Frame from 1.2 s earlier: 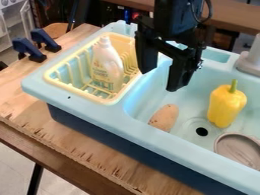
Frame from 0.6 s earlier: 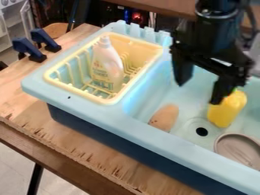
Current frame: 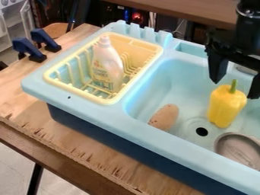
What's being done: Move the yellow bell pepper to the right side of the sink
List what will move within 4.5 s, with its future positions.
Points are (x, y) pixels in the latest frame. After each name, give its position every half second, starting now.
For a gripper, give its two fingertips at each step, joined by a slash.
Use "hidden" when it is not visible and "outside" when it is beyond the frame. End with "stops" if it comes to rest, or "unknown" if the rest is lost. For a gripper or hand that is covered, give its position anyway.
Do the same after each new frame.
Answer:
yellow bell pepper: (226, 105) (226, 105) (226, 105) (224, 105) (228, 107) (255, 106) (258, 109) (258, 115) (258, 118) (258, 119)
black robot gripper: (216, 83)/(251, 98) (218, 84)/(250, 99) (210, 87)/(237, 97) (222, 89)/(233, 94) (228, 91)/(236, 94) (255, 89)/(256, 93) (258, 92)/(258, 96) (258, 99)/(258, 103) (251, 90)/(258, 100) (242, 79)/(258, 94)

